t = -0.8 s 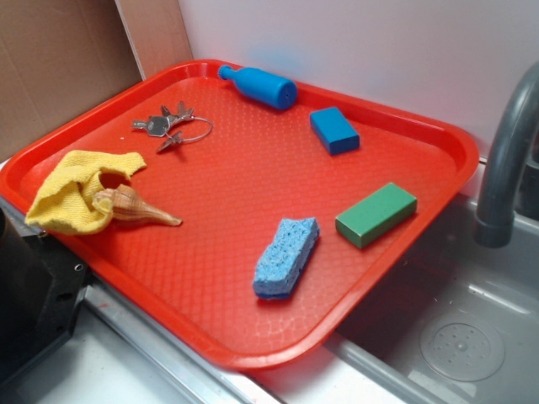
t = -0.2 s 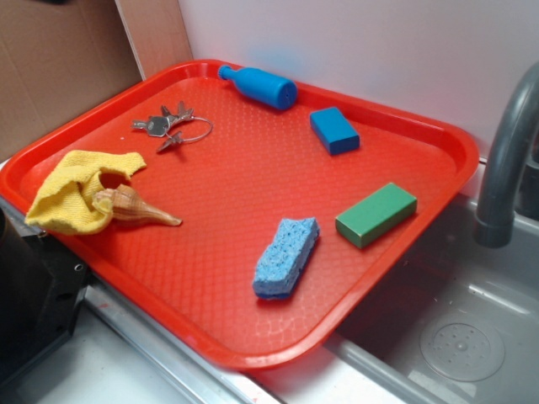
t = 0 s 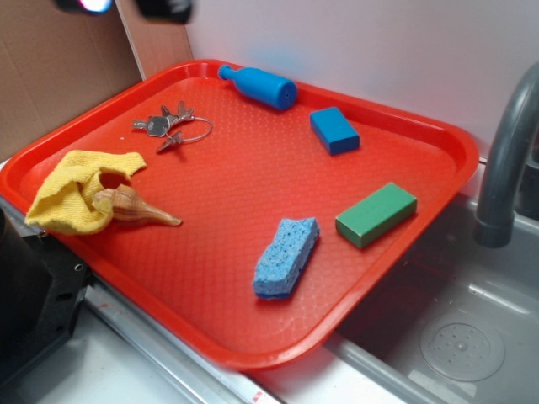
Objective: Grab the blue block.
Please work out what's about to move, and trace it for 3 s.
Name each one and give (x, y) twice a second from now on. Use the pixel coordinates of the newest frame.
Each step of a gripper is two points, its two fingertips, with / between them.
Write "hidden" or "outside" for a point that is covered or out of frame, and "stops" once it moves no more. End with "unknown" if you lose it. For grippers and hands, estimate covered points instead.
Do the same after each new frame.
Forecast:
blue block: (334, 130) (334, 130) (334, 130) (334, 130) (334, 130) (326, 132) (302, 138)
robot's right gripper: (103, 12)/(170, 14) (142, 25)/(213, 20) (195, 60)/(266, 53) (252, 91)/(321, 83) (292, 108)/(357, 102) (300, 125)/(360, 123) (251, 116)/(297, 120)

